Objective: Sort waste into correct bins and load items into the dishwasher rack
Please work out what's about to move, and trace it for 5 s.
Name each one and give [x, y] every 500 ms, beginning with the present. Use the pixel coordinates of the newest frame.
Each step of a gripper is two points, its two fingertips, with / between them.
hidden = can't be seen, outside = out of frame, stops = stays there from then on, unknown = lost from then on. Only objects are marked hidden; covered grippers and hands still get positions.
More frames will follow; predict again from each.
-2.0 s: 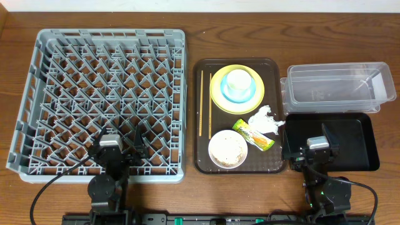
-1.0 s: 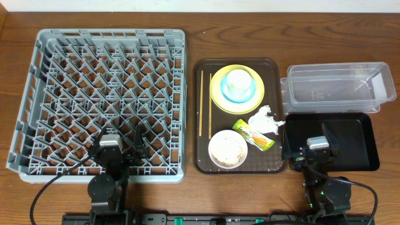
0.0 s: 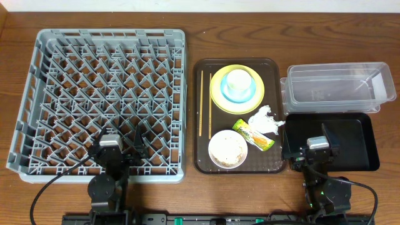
left gripper: [104, 128]/[138, 126] [104, 128]/[138, 126] [103, 122]/[138, 123] [102, 116]/[138, 121] [154, 73]/[163, 80] [172, 73]/[176, 81] [183, 85]/[192, 90] [196, 96]/[209, 98] [201, 96]/[215, 99] stops

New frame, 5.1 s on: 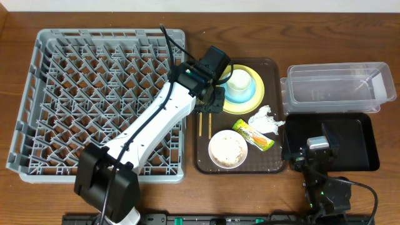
wooden chopstick: [210, 106] [210, 106] [210, 106] [210, 106] [210, 106] [210, 106] [210, 106] [210, 105] [211, 104] [211, 101] [200, 93]
yellow plate: [237, 89] [237, 89] [237, 89] [237, 89] [237, 89] [237, 89] [237, 89] [241, 89] [245, 89] [249, 89] [249, 89]
light blue bowl: [238, 87] [238, 87] [238, 87] [238, 87] [238, 87] [238, 87] [238, 87] [241, 87] [244, 87] stops
white cup: [239, 82] [239, 82] [239, 82] [239, 82] [239, 82] [239, 82] [239, 82] [242, 82] [245, 82] stops
left gripper: [203, 98]/[216, 100] [206, 87]/[220, 90] [210, 72]/[226, 76] [207, 89]/[221, 92] [205, 100]/[218, 103] [205, 103]/[219, 106] [207, 104]/[220, 106] [208, 104]/[218, 106] [209, 104]/[216, 106] [209, 102]/[213, 104] [198, 95]/[202, 96]

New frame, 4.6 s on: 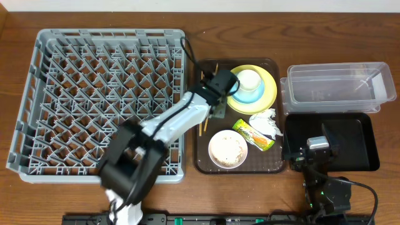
wooden chopstick: [211, 97] [197, 91] [183, 85] [175, 86] [175, 96] [174, 100] stops
left gripper: [209, 99]/[213, 101] [195, 93]/[199, 94] [181, 87]/[186, 88] [172, 84]/[179, 85] [170, 84]/[181, 85] [175, 86]/[188, 88] [183, 90]/[196, 92] [192, 93]/[205, 96] [196, 96]/[208, 98] stops

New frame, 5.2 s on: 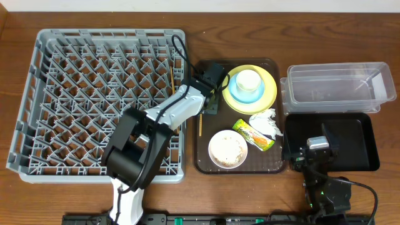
wooden chopstick: [201, 103] [208, 106] [210, 106] [208, 90] [181, 79] [176, 84] [178, 92] [179, 98] stops
left gripper: [196, 100]/[208, 102] [206, 103]/[211, 104] [208, 103]/[212, 104] [205, 92]/[209, 93] [180, 86]/[184, 87] [173, 85]/[180, 86] [172, 84]/[182, 86] [171, 83]/[184, 85] [170, 80]/[186, 83] [185, 77]/[202, 80] [214, 91]/[227, 94]

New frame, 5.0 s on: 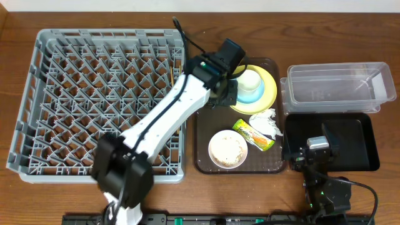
yellow plate: [249, 89] [249, 89] [249, 89] [249, 89] [249, 89] [248, 91] [243, 96] [241, 100] stops
light blue bowl: [246, 87] [246, 87] [246, 87] [247, 86] [248, 86] [247, 87] [243, 92] [240, 95] stops
white cup: [248, 82] [248, 82] [248, 82] [249, 81] [249, 81] [249, 82] [245, 87] [242, 89] hidden hidden hidden
left gripper: [214, 91]/[227, 94] [219, 94]/[231, 97] [220, 94]/[232, 97] [222, 93]/[233, 96] [222, 94]/[233, 97] [221, 96]/[231, 99] [217, 99]/[227, 102] [212, 93]/[225, 96] [229, 91]/[247, 100] [231, 90]/[254, 104] [230, 89]/[254, 104]

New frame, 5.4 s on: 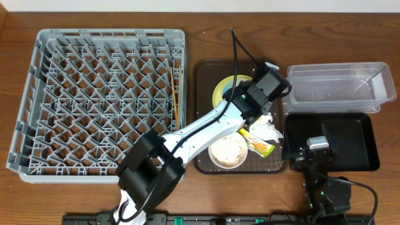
white cup: hidden hidden hidden hidden [182, 43] [186, 56] [184, 58] [181, 56] [178, 54] [175, 57] [171, 60]
left gripper: [230, 88]/[254, 103] [232, 88]/[252, 100] [233, 88]/[251, 99] [225, 73]/[245, 84] [185, 39]/[192, 58] [181, 45]/[183, 65] [179, 47]/[182, 67] [176, 45]/[179, 66] [173, 43]/[177, 64] [162, 33]/[161, 52] [150, 22]/[144, 40]

